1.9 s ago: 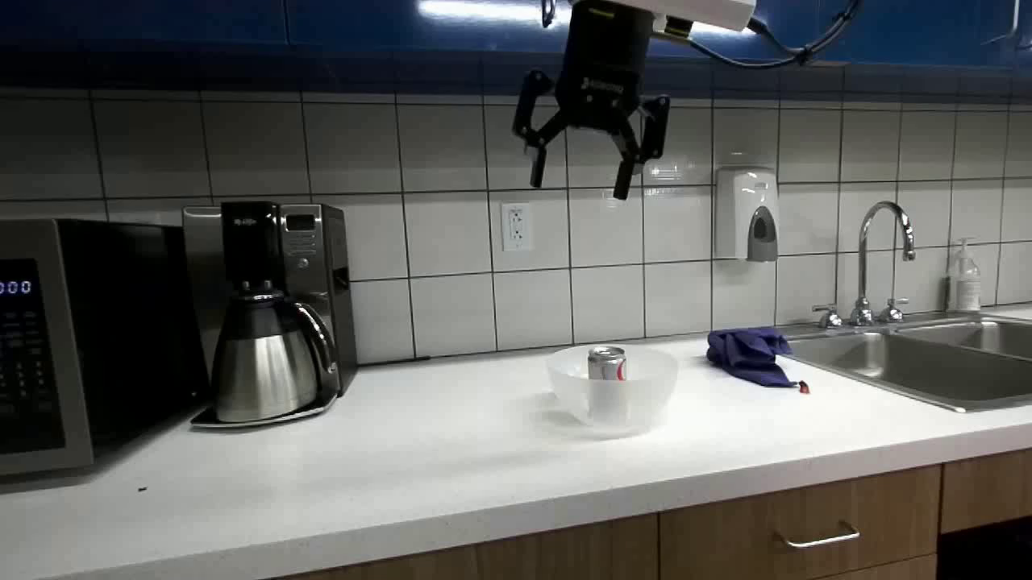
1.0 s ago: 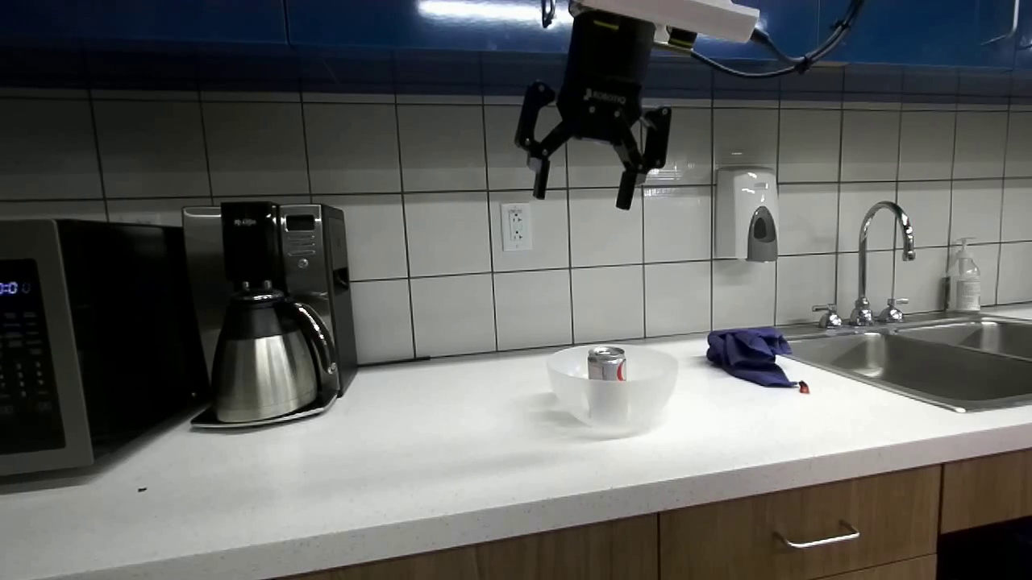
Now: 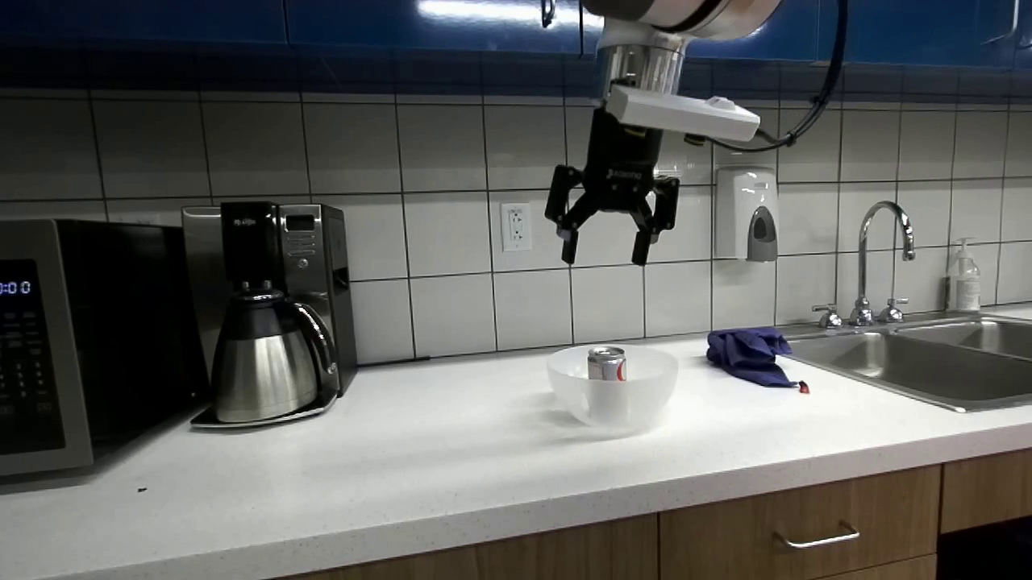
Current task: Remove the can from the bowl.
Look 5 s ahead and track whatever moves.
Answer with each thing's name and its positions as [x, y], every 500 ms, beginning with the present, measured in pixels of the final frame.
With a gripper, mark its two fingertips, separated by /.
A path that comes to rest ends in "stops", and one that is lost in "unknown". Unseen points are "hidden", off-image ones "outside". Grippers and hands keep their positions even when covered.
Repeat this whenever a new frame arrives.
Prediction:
silver soda can: [606, 387] [606, 387] [606, 387] [606, 387] [606, 387] [606, 387] [606, 387] [607, 387] [607, 383] [603, 354] [596, 322]
gripper: [634, 262]/[571, 262] [636, 298]/[579, 302] [639, 314]/[586, 320] [638, 327]/[588, 334] [639, 337]/[590, 345] [633, 355]/[585, 363] [630, 368]/[583, 377] [629, 377]/[586, 386] [624, 382]/[591, 388] [619, 363]/[587, 368] [613, 322]/[582, 326]

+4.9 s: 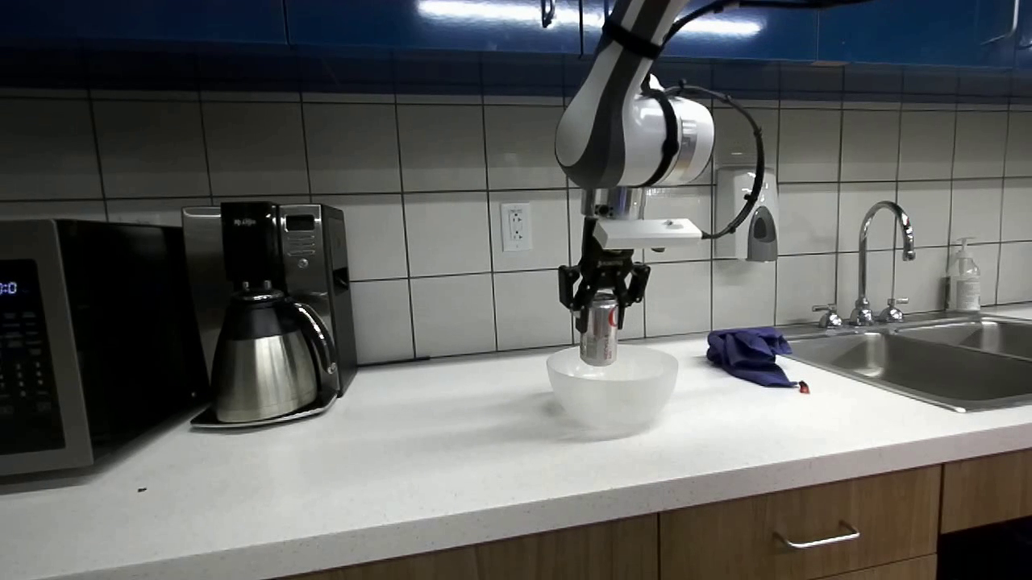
silver soda can: [598, 327] [578, 295] [534, 292] [503, 313] [495, 351] [489, 381] [482, 401] [475, 417] stops
gripper: [614, 327]/[582, 332] [593, 293]/[560, 297] [550, 291]/[515, 295] [520, 309]/[483, 312] [511, 349]/[473, 354] [508, 377]/[470, 383] [500, 397]/[462, 404] [492, 409]/[455, 419] [495, 411]/[451, 424] [495, 389]/[441, 402] [488, 349]/[435, 360]

